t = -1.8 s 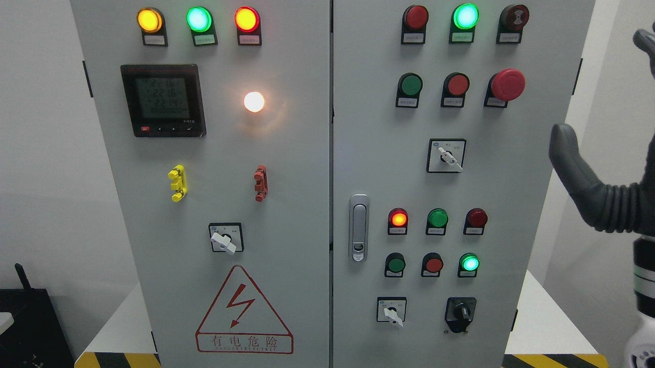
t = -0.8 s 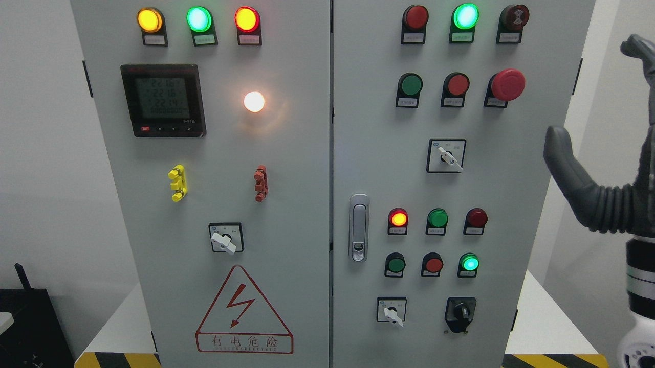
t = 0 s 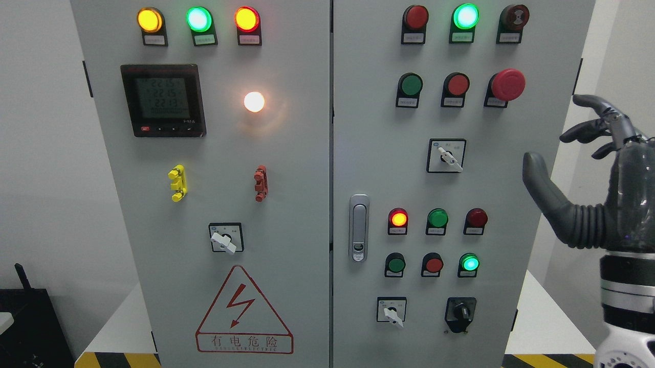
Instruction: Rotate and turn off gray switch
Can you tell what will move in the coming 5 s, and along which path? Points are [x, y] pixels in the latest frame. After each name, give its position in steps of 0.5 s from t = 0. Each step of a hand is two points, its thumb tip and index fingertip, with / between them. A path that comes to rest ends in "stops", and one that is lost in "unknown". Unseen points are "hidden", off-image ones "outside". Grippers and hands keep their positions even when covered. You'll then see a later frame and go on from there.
gray robot hand: [532, 155]/[561, 138] [512, 165]/[534, 147] [493, 171]/[516, 155] [474, 175]/[500, 160] [453, 173]/[481, 160] [441, 174]/[470, 160] [437, 170]/[466, 158] [436, 166]/[464, 157] [436, 164]/[463, 157] stops

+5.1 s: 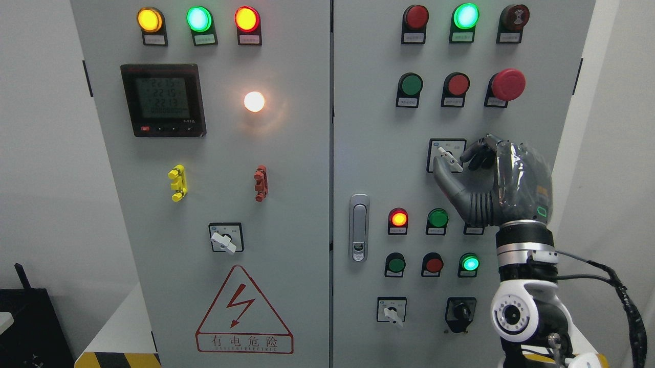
gray robot hand: [438, 159]/[462, 158] [437, 159]/[460, 158] [436, 158]/[459, 159] [436, 157]/[458, 161] [437, 156]/[458, 162] [437, 156]/[458, 164] [437, 154]/[456, 168] [436, 154]/[454, 170] stops

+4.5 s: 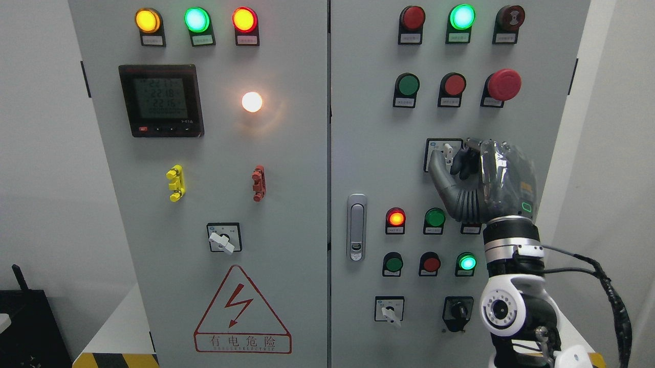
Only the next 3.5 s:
gray robot hand: [435, 152]/[451, 172] [436, 151]/[451, 172] [437, 153]/[452, 174] [442, 154]/[457, 174] [449, 156]/[464, 172] [459, 176]/[475, 162] [463, 203]/[491, 150] [468, 216]/[515, 142]

